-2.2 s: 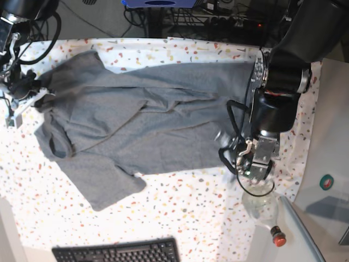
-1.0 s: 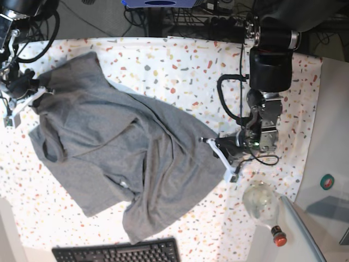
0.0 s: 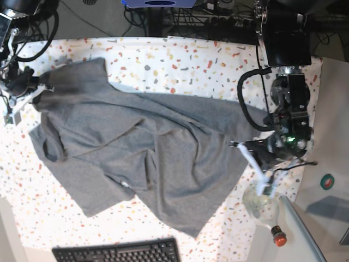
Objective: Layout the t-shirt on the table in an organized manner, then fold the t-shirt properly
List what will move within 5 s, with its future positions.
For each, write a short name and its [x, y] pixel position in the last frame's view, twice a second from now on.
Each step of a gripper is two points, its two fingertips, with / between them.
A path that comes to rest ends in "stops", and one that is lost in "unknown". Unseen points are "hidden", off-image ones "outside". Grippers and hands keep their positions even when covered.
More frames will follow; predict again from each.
grey t-shirt: [142, 144] [143, 144] [143, 144] [143, 144] [143, 143] [147, 138] [149, 135] stops
robot's left gripper: [253, 164]/[252, 164] [335, 90]/[335, 90] [337, 55]/[337, 55] [339, 55]/[339, 55] [341, 62]/[341, 62] [345, 67]/[345, 67] [344, 61]/[344, 62] outside outside outside [347, 60]/[347, 60]
robot's right gripper: [36, 103]/[35, 103] [91, 121]/[79, 127] [207, 118]/[197, 129] [201, 122]/[191, 132] [213, 110]/[213, 110] [210, 72]/[210, 73] [223, 59]/[211, 74] [216, 118]/[214, 120] [222, 119]/[205, 134] [202, 128]/[188, 138] [218, 131]/[216, 132]

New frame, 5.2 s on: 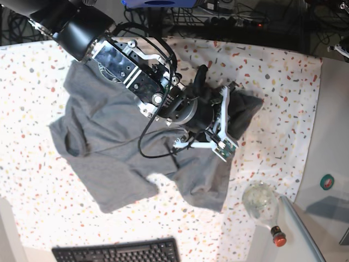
robot's left gripper: [347, 60]/[347, 60] [347, 60]/[347, 60] [324, 74]/[317, 74] [271, 102]/[271, 102] [235, 126]/[235, 126] [238, 165]/[238, 165] [265, 126]/[265, 126] [262, 97]/[250, 102] [250, 107]/[240, 115] [243, 112]/[242, 112] [263, 114]/[263, 115]
robot's right gripper: [231, 138]/[229, 140] [229, 144]/[228, 145] [209, 151]/[183, 170] [148, 144]/[148, 144] [101, 109]/[101, 109] [68, 93]/[68, 93] [75, 103]/[75, 103] [75, 100]/[75, 100] [75, 99]/[75, 99] [64, 109]/[64, 109] [39, 98]/[32, 96]

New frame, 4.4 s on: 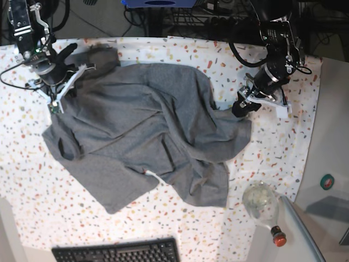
grey t-shirt: [143, 130] [144, 128] [146, 126] [147, 125] [147, 125] [149, 124] [148, 124] [128, 156] [106, 235] [110, 212] [113, 168]
robot's left gripper: [245, 110]/[238, 116] [257, 112]/[256, 112] [265, 108]/[264, 109] [267, 105]/[266, 105] [269, 105]/[268, 105] [270, 105]/[269, 105] [297, 103]/[296, 103] [241, 191]/[240, 190] outside [234, 227]/[232, 227] [241, 120]/[241, 119]
robot's right gripper: [74, 100]/[74, 100] [45, 92]/[37, 90] [59, 91]/[44, 90] [58, 81]/[44, 80] [55, 83]/[42, 81] [67, 79]/[59, 79] [28, 81]/[27, 81] outside outside outside [9, 100]/[8, 100]

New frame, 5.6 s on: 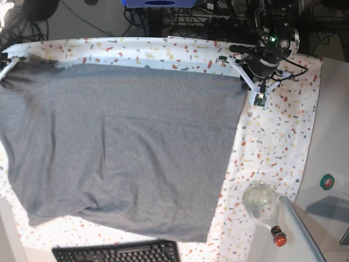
grey t-shirt: [118, 146] [125, 146] [126, 161] [126, 162] [126, 162] [125, 161] [124, 161] [124, 161] [125, 160] [129, 157] [130, 167]
robot's left gripper: [247, 88]/[246, 87] [263, 109]/[262, 109] [245, 132]/[244, 132] [246, 143]/[245, 143] [241, 145]/[240, 145] [252, 160]/[238, 166] [258, 106]/[248, 113] [249, 116]/[241, 124] [244, 113]/[244, 114] [255, 108]/[255, 109] [269, 139]/[268, 139]
robot's right gripper: [0, 83]/outside outside [20, 140]/[19, 141] [26, 155]/[26, 155] [28, 157]/[28, 157] [6, 161]/outside [11, 116]/outside [12, 105]/[4, 93] [15, 115]/[10, 101] [14, 113]/[14, 112] outside

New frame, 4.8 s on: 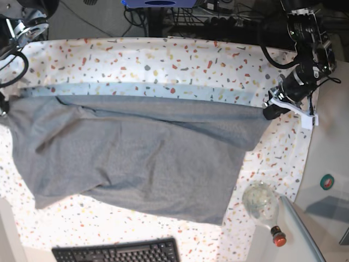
grey t-shirt: [133, 152] [124, 196] [101, 241] [105, 226] [121, 147] [123, 133] [125, 128] [125, 126] [123, 123] stops
robot's left gripper: [270, 117]/[269, 118] [251, 236]/[250, 236] outside [239, 218]/[238, 219] [256, 109]/[255, 109] [261, 76]/[260, 77] [263, 67]/[262, 67] [272, 64]/[260, 72] [313, 68]/[305, 79] [341, 64]/[338, 78] [341, 71]/[339, 78]
robot's right gripper: [2, 116]/[1, 116] outside outside outside outside outside outside [3, 79]/outside outside outside outside

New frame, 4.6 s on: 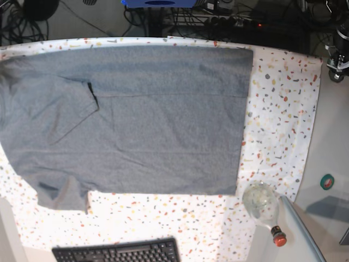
robot's left gripper: [341, 68]/[338, 82] [340, 75]/[340, 76] [340, 77]/[340, 77] [340, 76]/[340, 77] [340, 77]/[340, 77] [340, 77]/[340, 77] [340, 77]/[340, 77] [340, 77]/[340, 77] [336, 80]/[336, 80] [289, 120]/[289, 120] [249, 129]/[248, 129]

